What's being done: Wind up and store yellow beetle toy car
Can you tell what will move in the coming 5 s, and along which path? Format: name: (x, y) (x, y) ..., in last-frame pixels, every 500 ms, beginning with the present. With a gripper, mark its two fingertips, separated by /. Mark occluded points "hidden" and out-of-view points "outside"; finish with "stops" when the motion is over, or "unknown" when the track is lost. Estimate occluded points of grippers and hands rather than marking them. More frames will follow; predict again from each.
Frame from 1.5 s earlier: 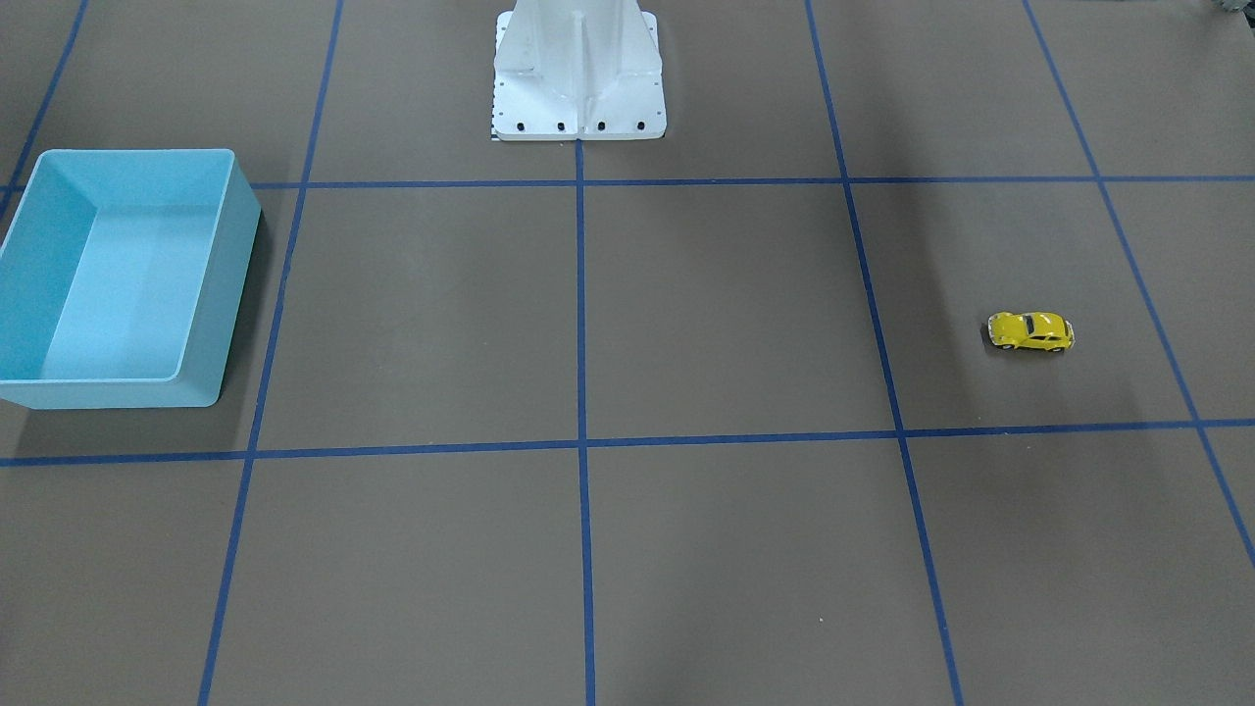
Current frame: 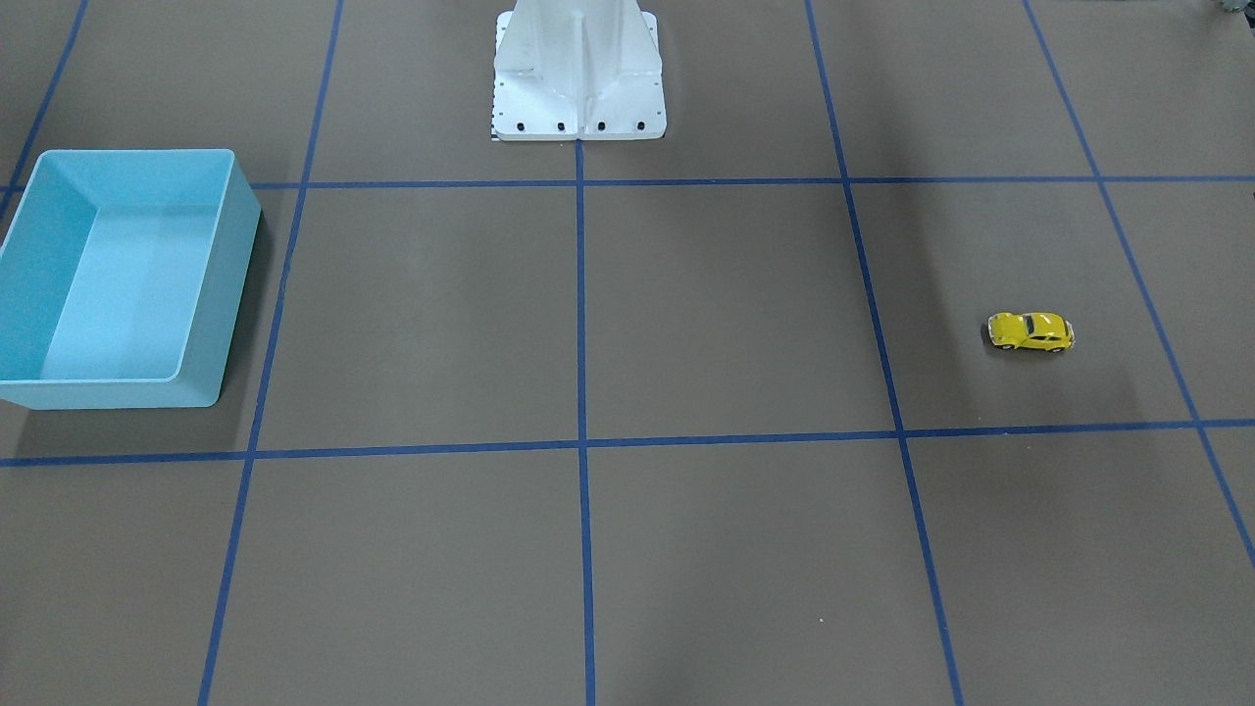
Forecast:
robot's left gripper: outside outside/(1252, 228) (1248, 295)/(1179, 246) (1152, 321)/(1113, 252) (1107, 325)/(1080, 256) (1110, 311)/(1087, 248) (1072, 319)/(1057, 258) (1048, 342)/(1034, 284) (1043, 357)/(1029, 298) (1035, 358)/(1024, 300) (1024, 357)/(1014, 299)

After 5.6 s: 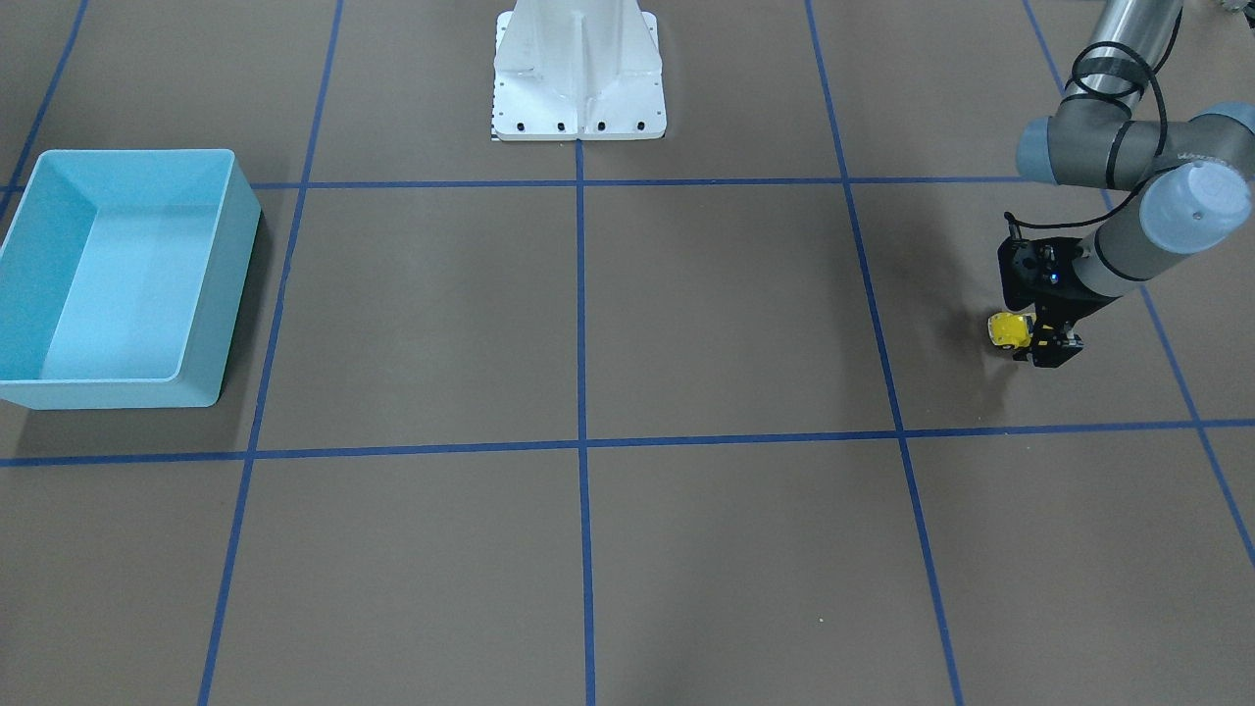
yellow beetle toy car: (1029, 331) (1029, 330) (1029, 329) (1029, 323) (1026, 310) (997, 308) (968, 306) (947, 304) stops
robot's left gripper: (1015, 356)/(1007, 299) (1012, 355)/(1005, 301) (1009, 350)/(1004, 306) (1006, 342)/(1003, 310) (997, 325)/(995, 294) (966, 325)/(961, 294) (926, 323)/(920, 292) (920, 323)/(915, 291) stops

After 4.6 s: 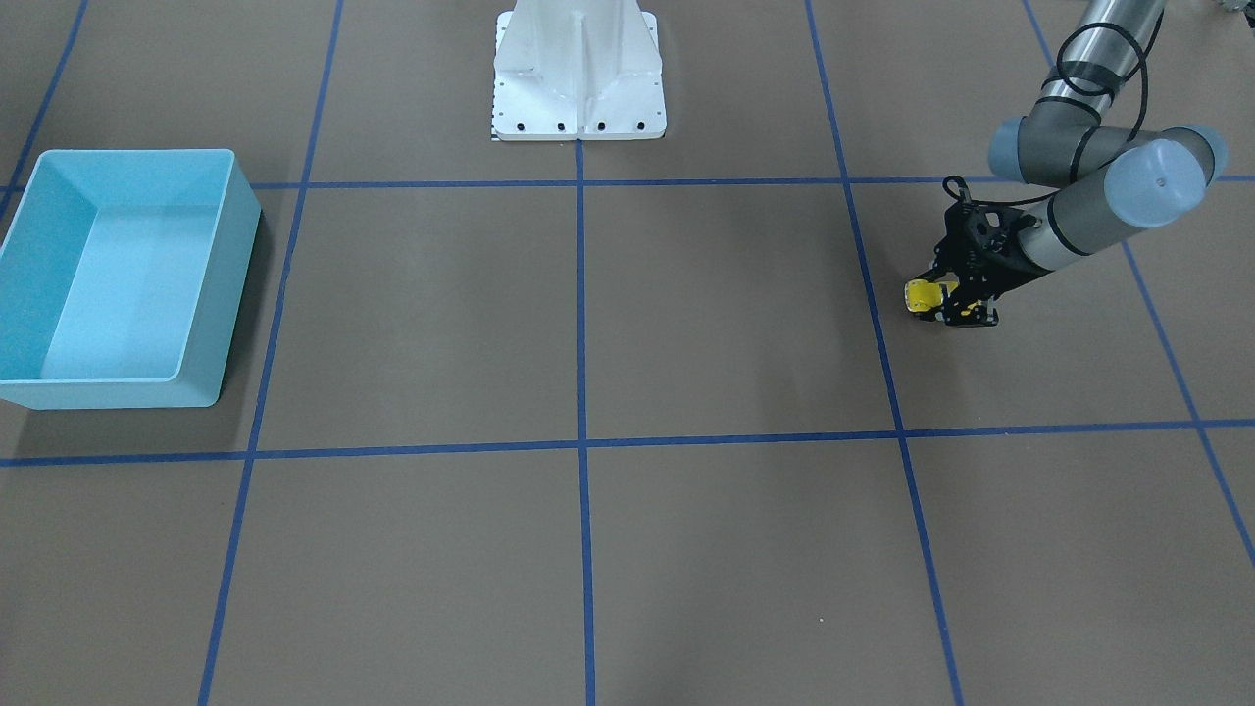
yellow beetle toy car: (947, 300) (951, 300) (955, 300) (959, 300) (971, 303) (984, 305) (996, 307) (1007, 308) (1017, 309) (1026, 310) (1032, 310)
robot's left gripper: (921, 316)/(917, 285) (924, 314)/(920, 282) (929, 317)/(926, 285) (935, 318)/(931, 286) (946, 320)/(942, 288) (962, 322)/(957, 291) (974, 325)/(969, 294) (981, 326)/(976, 295) (994, 327)/(989, 296) (1001, 328)/(996, 297) (1010, 330)/(1004, 299)

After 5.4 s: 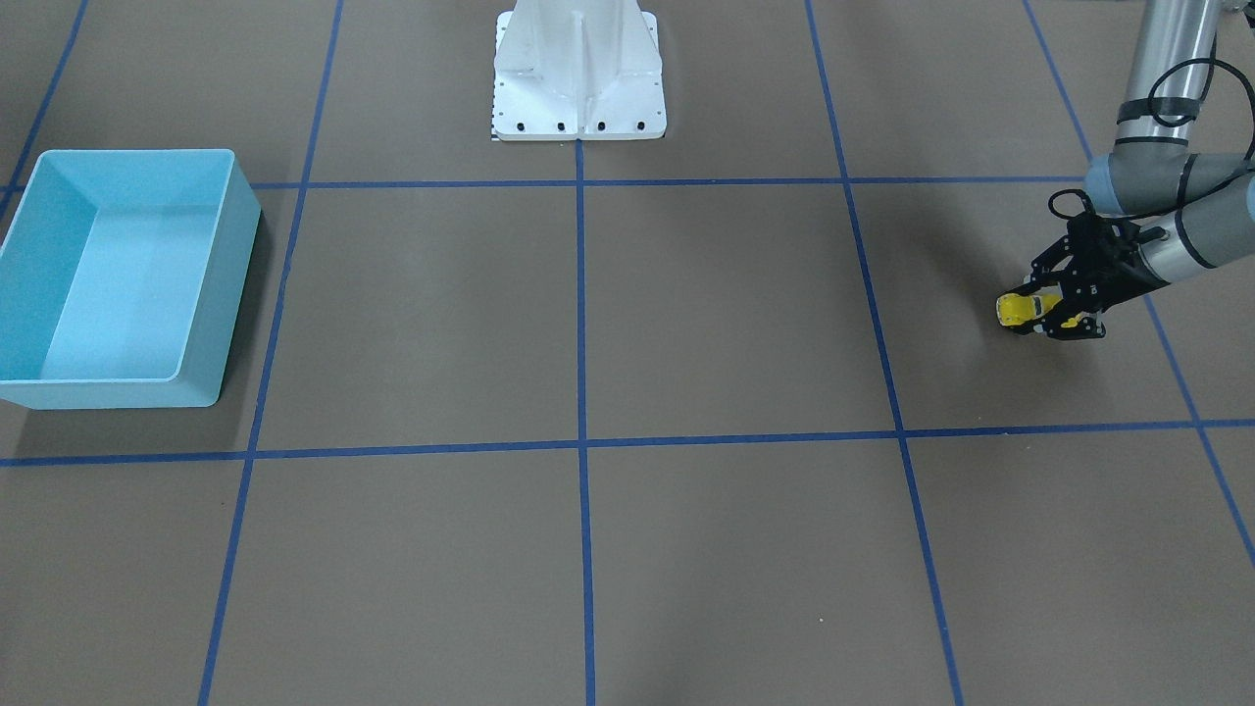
yellow beetle toy car: (1037, 312) (1051, 312) (1061, 313) (1027, 311) (905, 304) (784, 297) (586, 284) (341, 268) (327, 265) (313, 263) (304, 261)
robot's left gripper: (1016, 330)/(1010, 300) (1029, 330)/(1022, 300) (1037, 332)/(1030, 301) (1043, 331)/(1036, 300) (1053, 333)/(1043, 299) (1072, 343)/(1055, 287) (1080, 343)/(1061, 287) (1117, 350)/(1089, 292) (1151, 356)/(1110, 297) (1201, 360)/(1150, 303) outside/(1225, 300)

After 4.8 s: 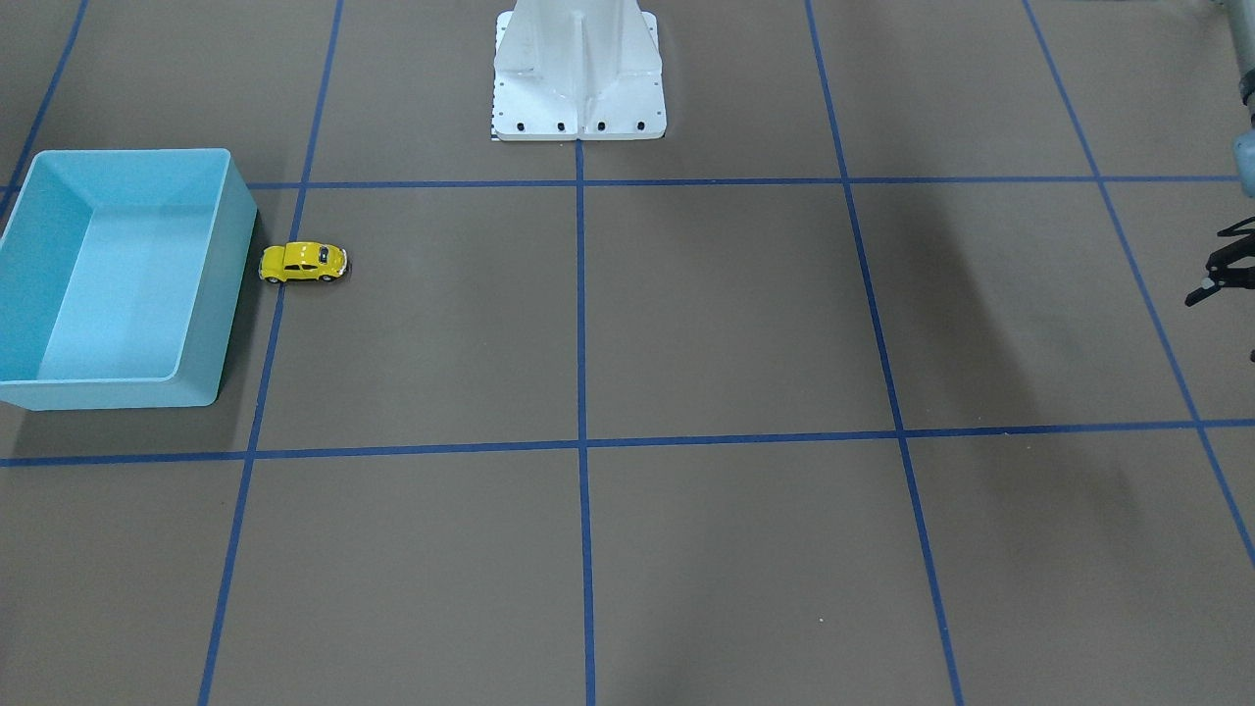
robot's left gripper: outside/(1203, 305) outside outside stops
robot's right gripper: outside outside outside (91, 255)/(3, 315) (239, 249)/(180, 313) (313, 197)/(272, 265) (300, 173)/(282, 241) (287, 184)/(282, 244) (276, 218)/(274, 274) (298, 243)/(297, 300) (297, 243)/(297, 298)

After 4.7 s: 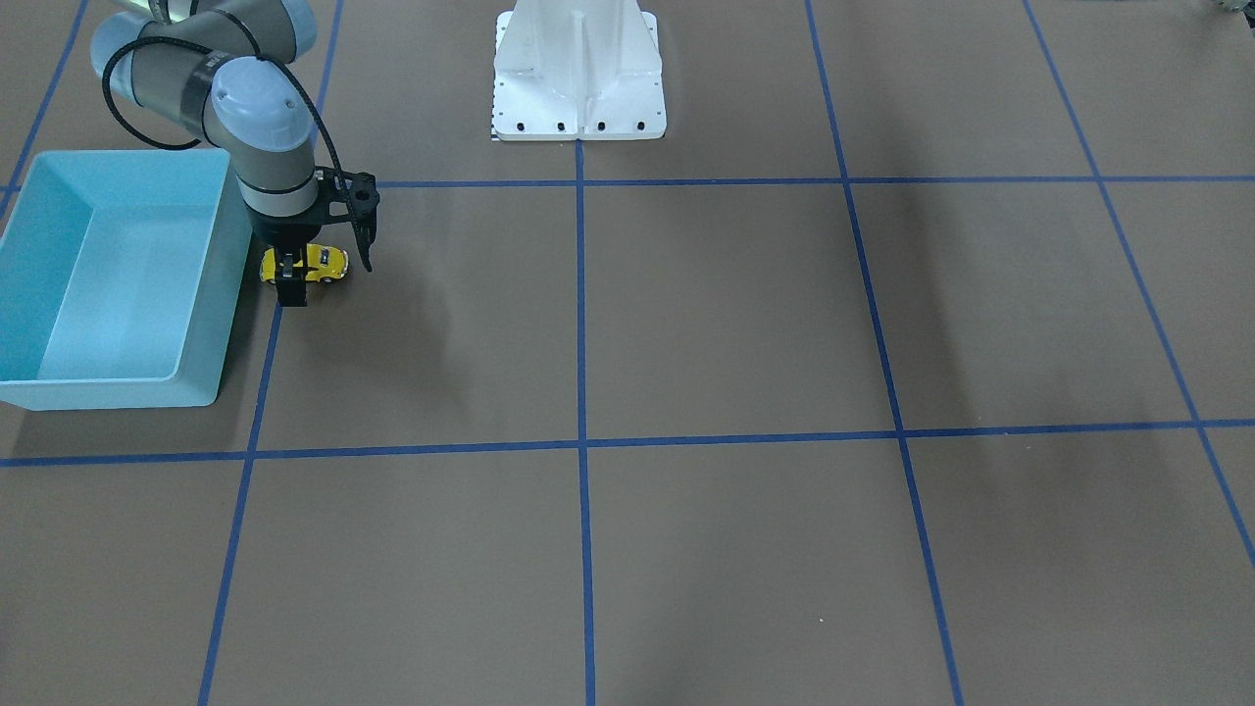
yellow beetle toy car: (304, 261) (299, 269) (294, 277) (269, 281) (195, 272) (107, 255) (86, 264) (123, 326) stops
robot's right gripper: (299, 244)/(298, 300) (295, 244)/(295, 298) (288, 264)/(288, 292) (258, 266)/(257, 297) (179, 257)/(176, 291) (89, 236)/(84, 271) (56, 242)/(49, 276) (67, 252)/(52, 306) (48, 247)/(24, 317) outside outside

